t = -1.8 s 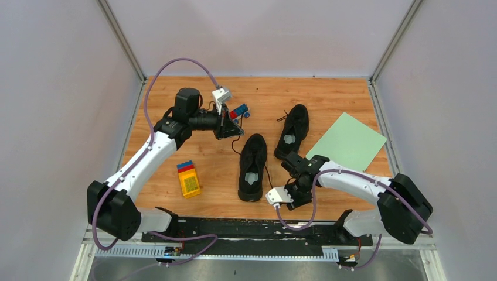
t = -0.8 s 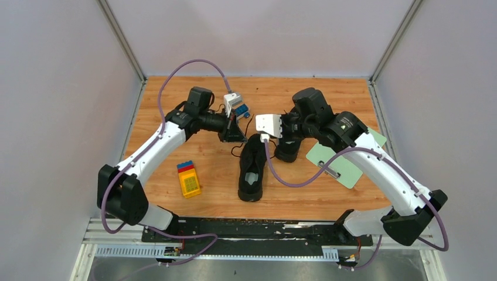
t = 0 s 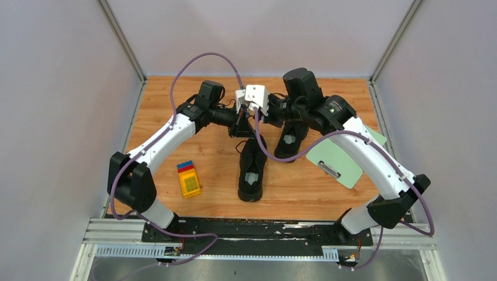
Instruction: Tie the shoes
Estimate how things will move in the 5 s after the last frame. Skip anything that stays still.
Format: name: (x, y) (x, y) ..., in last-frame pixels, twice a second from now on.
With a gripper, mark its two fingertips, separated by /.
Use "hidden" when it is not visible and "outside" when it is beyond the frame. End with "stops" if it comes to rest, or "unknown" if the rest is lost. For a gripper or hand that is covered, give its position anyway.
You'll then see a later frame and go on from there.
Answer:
robot's left gripper: (258, 137)/(258, 137) (258, 145)/(258, 145) (256, 151)/(256, 151) (255, 155)/(255, 155) (256, 153)/(256, 153) (256, 154)/(256, 154) (257, 155)/(257, 159) (257, 152)/(257, 156) (255, 148)/(255, 151) (254, 140)/(254, 140) (251, 146)/(251, 146)
robot's right gripper: (254, 117)/(254, 116) (256, 113)/(256, 113) (255, 120)/(256, 120) (264, 135)/(268, 123) (267, 141)/(269, 128) (263, 138)/(263, 136) (261, 132)/(261, 132) (261, 128)/(261, 128) (261, 127)/(261, 127) (263, 130)/(263, 129) (261, 145)/(261, 145)

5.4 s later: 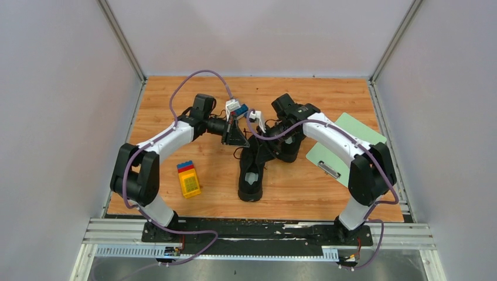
robot's right gripper: (256, 163)/(257, 158) (262, 158)/(262, 148) (262, 159)/(260, 150) (260, 145)/(260, 139) (256, 154)/(254, 145) (254, 159)/(252, 152) (252, 158)/(250, 154) (250, 156)/(249, 154) stops

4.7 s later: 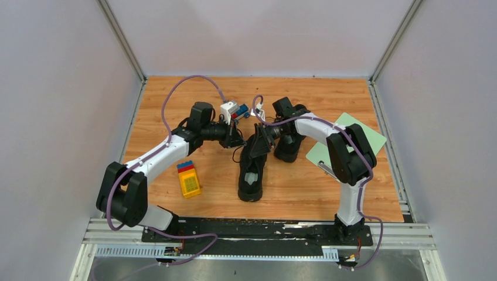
robot's right gripper: (249, 157)/(248, 154) (248, 155)/(247, 153) (248, 156)/(247, 153) (249, 156)/(247, 154) (249, 157)/(246, 154) (248, 155)/(245, 153) (245, 151)/(243, 150) (244, 151)/(243, 150) (259, 142)/(259, 140) (257, 148)/(259, 136) (250, 160)/(250, 148)

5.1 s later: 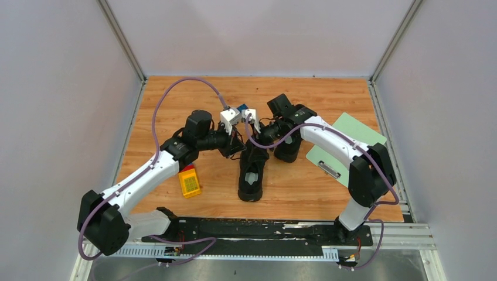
robot's left gripper: (246, 147)/(246, 147) (245, 147)/(245, 147) (246, 150)/(246, 150) (245, 156)/(245, 156) (244, 157)/(244, 157) (243, 157)/(243, 157) (235, 151)/(239, 155) (234, 157)/(234, 165) (232, 161)/(232, 168) (232, 149)/(232, 156) (230, 152)/(229, 158)
robot's right gripper: (249, 161)/(249, 150) (248, 149)/(248, 149) (253, 148)/(254, 146) (259, 162)/(260, 149) (262, 152)/(264, 142) (255, 153)/(255, 148) (259, 152)/(259, 152) stops

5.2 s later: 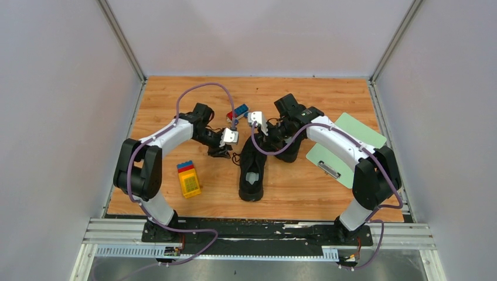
black shoelace: (248, 157) (249, 157) (251, 156) (258, 157) (265, 159) (267, 159) (264, 161) (261, 163) stops
robot's left gripper: (232, 152)/(231, 158) (239, 157)/(238, 158) (222, 148)/(222, 148) (212, 153)/(212, 153) (195, 160)/(195, 160) (195, 157)/(195, 157) (196, 162)/(196, 162) (223, 166)/(223, 166) (224, 155)/(224, 155) (221, 150)/(221, 150) (219, 149)/(219, 149)
robot's right gripper: (259, 152)/(259, 151) (259, 151)/(259, 150) (275, 158)/(275, 157) (309, 160)/(310, 159) (327, 162)/(328, 162) (333, 162)/(333, 161) (332, 162)/(332, 162) (314, 146)/(324, 133) (252, 160)/(252, 152) (237, 166)/(236, 159) (234, 155)/(234, 154)

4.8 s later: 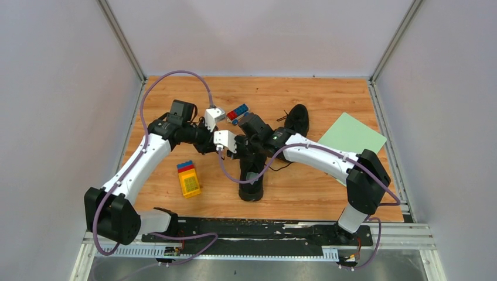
robot's left gripper: (220, 150)/(220, 150) (222, 156)/(222, 156) (241, 168)/(241, 168) (241, 158)/(243, 161) (244, 145)/(244, 145) (245, 147)/(245, 147) (246, 147)/(246, 147) (244, 142)/(246, 145) (246, 138)/(251, 145) (243, 132)/(252, 143) (253, 136)/(260, 145)
robot's right gripper: (235, 158)/(235, 155) (239, 147)/(239, 146) (252, 140)/(252, 139) (251, 141)/(251, 140) (251, 141)/(251, 141) (249, 145)/(252, 137) (247, 143)/(248, 139) (253, 134)/(253, 134) stops

